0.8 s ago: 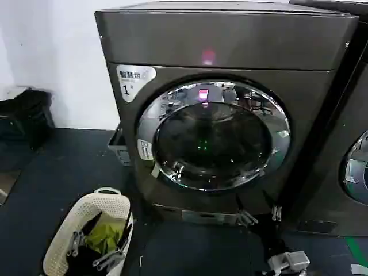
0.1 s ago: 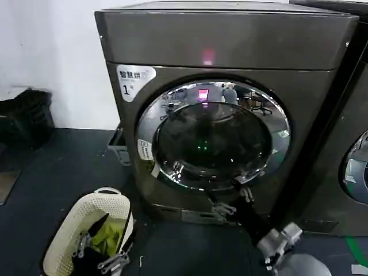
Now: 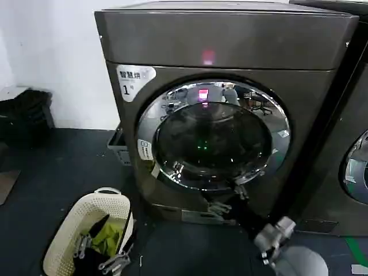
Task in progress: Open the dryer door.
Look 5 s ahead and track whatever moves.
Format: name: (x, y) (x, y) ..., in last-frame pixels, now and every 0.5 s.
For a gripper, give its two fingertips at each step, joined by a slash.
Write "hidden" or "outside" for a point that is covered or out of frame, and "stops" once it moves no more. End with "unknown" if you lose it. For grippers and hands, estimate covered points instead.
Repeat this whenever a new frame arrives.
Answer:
round glass dryer door with chrome rim: (213, 136) (213, 136) (213, 136) (213, 136) (213, 136) (212, 140) (211, 148) (213, 160) (216, 172) (215, 174) (223, 183)
robot's left gripper: (106, 218)/(133, 229) (106, 222)/(132, 232) (106, 222)/(133, 232) (106, 221)/(132, 232) (103, 221)/(128, 230) (89, 201)/(114, 209) (81, 179)/(104, 189) (65, 166)/(86, 173) (77, 150)/(95, 159) (138, 150)/(151, 163) (193, 157)/(202, 175)
robot's right gripper: (193, 185)/(212, 172) (174, 170)/(190, 157) (149, 167)/(164, 153) (134, 160)/(150, 146) (134, 163)/(147, 147) (134, 179)/(145, 160) (137, 198)/(145, 175) (149, 229)/(151, 201) (172, 261)/(167, 227) (231, 229)/(236, 198) (345, 178)/outside

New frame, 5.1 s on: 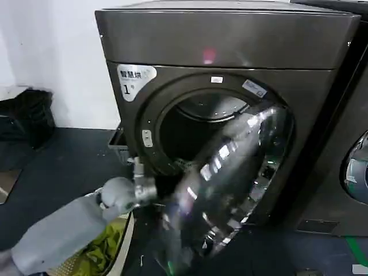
round glass dryer door with chrome rim: (225, 186) (322, 204) (345, 197) (345, 185) (343, 178) (344, 183) stops
robot's left gripper: (202, 160)/(211, 179) (250, 175)/(259, 198) (283, 181)/(294, 207) (314, 169)/(329, 196) (326, 162)/(344, 188) (300, 144)/(318, 169) (222, 161)/(232, 188) (146, 183)/(146, 206) (104, 185)/(95, 206) (95, 181)/(85, 201) (89, 185)/(76, 203)

